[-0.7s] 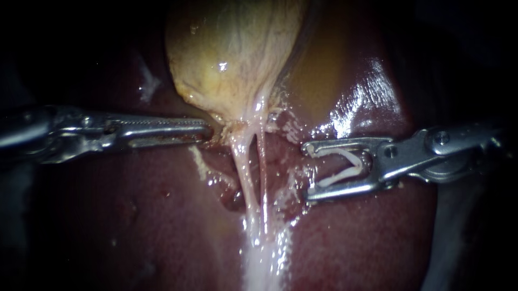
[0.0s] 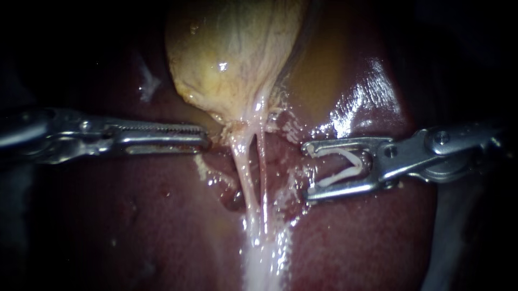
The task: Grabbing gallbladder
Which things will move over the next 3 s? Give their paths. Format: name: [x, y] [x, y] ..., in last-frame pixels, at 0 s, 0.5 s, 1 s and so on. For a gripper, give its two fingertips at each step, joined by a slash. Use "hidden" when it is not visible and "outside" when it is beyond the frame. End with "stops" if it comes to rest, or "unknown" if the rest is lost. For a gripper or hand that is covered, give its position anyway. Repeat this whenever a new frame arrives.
left gripper: [203, 129]/[206, 144] [212, 126]/[216, 150] [220, 122]/[226, 156] [231, 118]/[241, 153] [235, 123]/[242, 150] [232, 125]/[234, 132] [223, 122]/[224, 131]

